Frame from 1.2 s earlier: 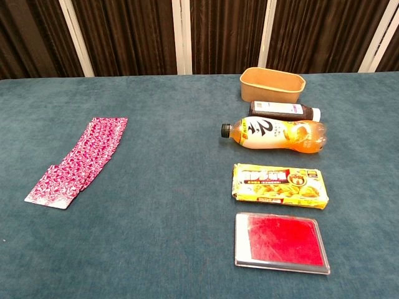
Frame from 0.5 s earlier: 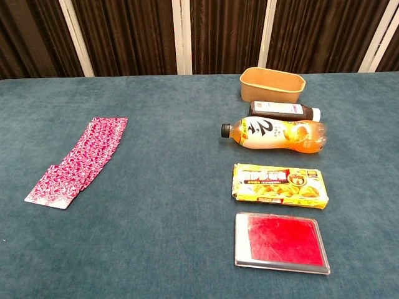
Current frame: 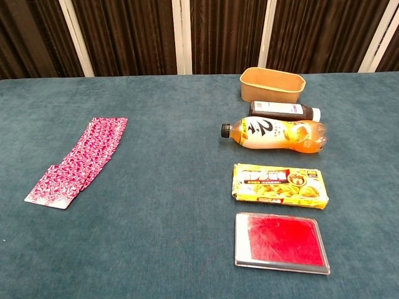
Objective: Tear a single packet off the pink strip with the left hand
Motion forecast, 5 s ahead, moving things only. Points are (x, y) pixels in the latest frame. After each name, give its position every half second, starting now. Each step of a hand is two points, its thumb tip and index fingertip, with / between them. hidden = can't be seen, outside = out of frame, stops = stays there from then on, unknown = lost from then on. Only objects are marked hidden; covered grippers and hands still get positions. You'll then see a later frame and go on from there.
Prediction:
pink patterned packet: (54, 193) (54, 193) (67, 192) (67, 192) (66, 195) (61, 202) (46, 216) (30, 236) (25, 245) stops
pink patterned packet: (65, 179) (65, 179) (68, 180) (68, 180) (69, 181) (70, 182) (69, 183) (69, 184) (69, 184) (69, 184) (73, 185)
left robot hand: outside (0, 198)/(7, 179) (0, 207)/(45, 190) (9, 202)/(53, 187) (17, 206)/(61, 191) (12, 217)/(58, 201) (3, 234)/(43, 216) (0, 244)/(29, 226) (2, 223)/(36, 207) (10, 190)/(54, 177) (26, 192)/(66, 178)

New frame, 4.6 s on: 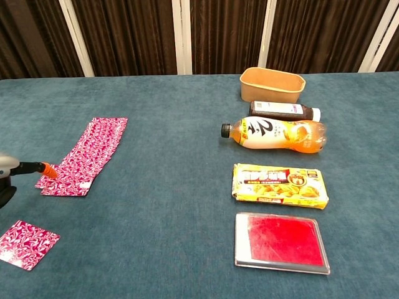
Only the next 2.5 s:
pink patterned packet: (69, 184) (74, 185) (60, 191) (34, 190) (12, 190) (12, 190)
left robot hand: (15, 188)/(57, 176) (29, 192)/(68, 179) (12, 200)/(54, 186) outside outside outside

